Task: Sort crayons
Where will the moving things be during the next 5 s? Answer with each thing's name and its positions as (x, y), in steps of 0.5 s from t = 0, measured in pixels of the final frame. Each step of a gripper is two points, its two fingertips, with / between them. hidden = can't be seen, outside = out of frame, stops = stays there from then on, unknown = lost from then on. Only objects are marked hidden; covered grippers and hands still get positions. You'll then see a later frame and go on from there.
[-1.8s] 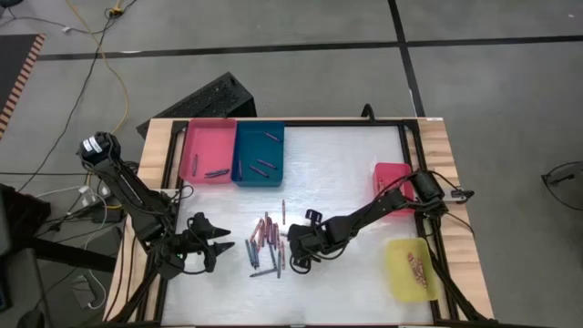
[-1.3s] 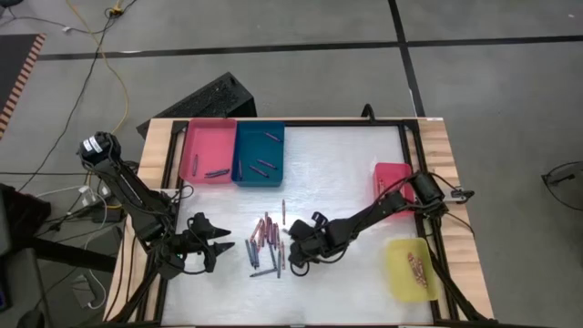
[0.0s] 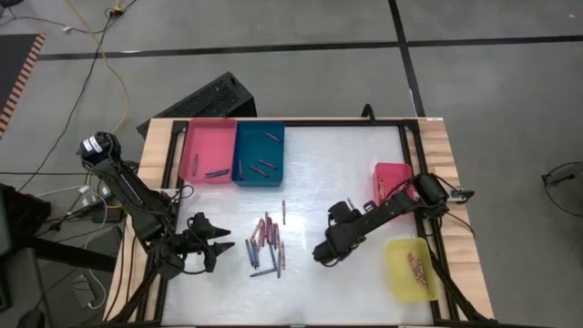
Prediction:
robot's right gripper: (357, 212)/(357, 211) (358, 204)/(358, 204) (381, 197)/(382, 197) (397, 190)/(397, 190) (395, 183)/(395, 183) (393, 180)/(393, 180) (389, 180)/(389, 180) (388, 181)/(388, 180) (395, 189)/(395, 188) (390, 191)/(393, 189) (385, 190)/(388, 187)

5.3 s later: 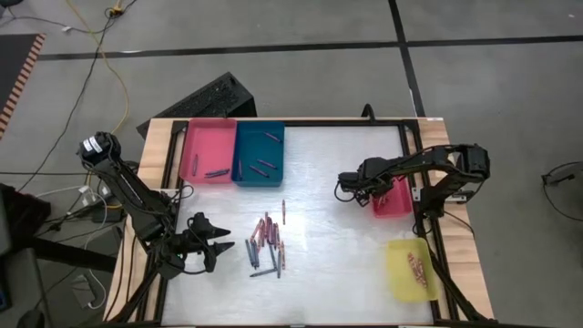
robot's right gripper: (382, 189)/(385, 187) (378, 195)/(386, 188) (371, 190)/(379, 184) (335, 197)/(342, 191) (357, 200)/(365, 194) (359, 194)/(367, 189) (365, 184)/(373, 180) (355, 173)/(364, 169) (292, 206)/(299, 199) (281, 216)/(288, 210) (277, 217)/(284, 212)

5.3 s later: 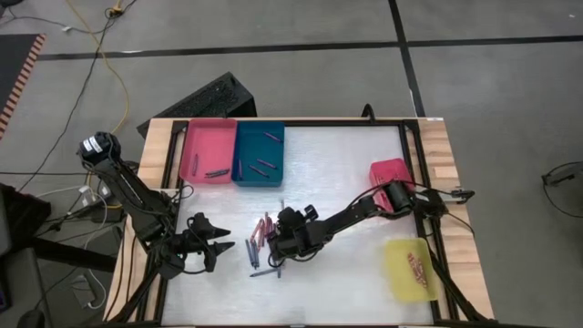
robot's right gripper: (280, 218)/(287, 213) (286, 216)/(286, 216) (284, 223)/(284, 223) (299, 223)/(299, 223) (320, 235)/(320, 235) (338, 260)/(338, 260) (352, 274)/(352, 273) (382, 294)/(382, 294) (409, 311)/(409, 310) (435, 291)/(435, 290) (433, 264)/(433, 263)

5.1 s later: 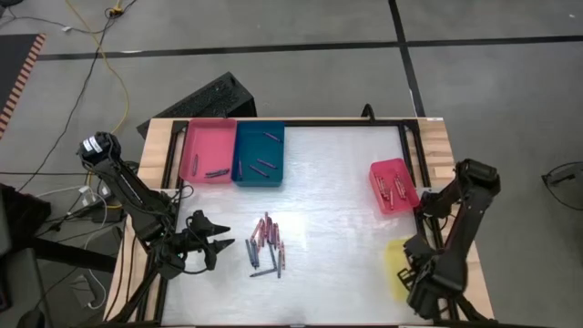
robot's right gripper: (431, 261)/(431, 261) (417, 266)/(417, 266) (412, 268)/(416, 266) (411, 270)/(415, 267) (335, 262)/(338, 258) (287, 257)/(290, 253) (284, 254)/(287, 251) (284, 256)/(287, 253) (290, 255)/(291, 253) (290, 255)/(291, 255) (300, 264)/(300, 264)

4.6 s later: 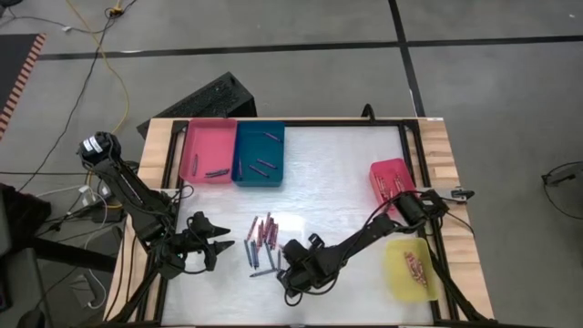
robot's right gripper: (291, 256)/(291, 256) (305, 267)/(305, 267) (351, 271)/(351, 271) (379, 279)/(379, 279) (402, 295)/(402, 295) (395, 287)/(395, 287) (405, 281)/(405, 281) (409, 268)/(409, 268) stops

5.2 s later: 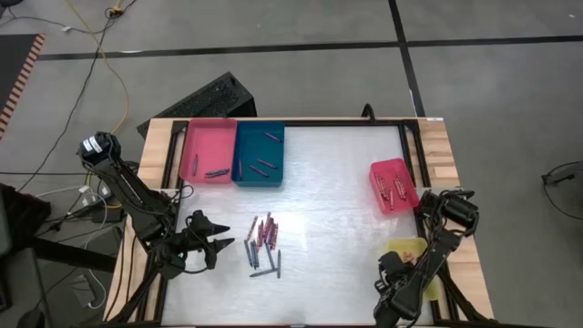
robot's right gripper: (407, 268)/(410, 266) (383, 265)/(386, 263) (309, 275)/(311, 272) (279, 274)/(279, 271) (274, 270)/(274, 266) (266, 236)/(267, 233) (265, 236)/(266, 233) (263, 240)/(263, 234) (263, 233)/(262, 224) (263, 224)/(262, 216) (265, 228)/(264, 219)

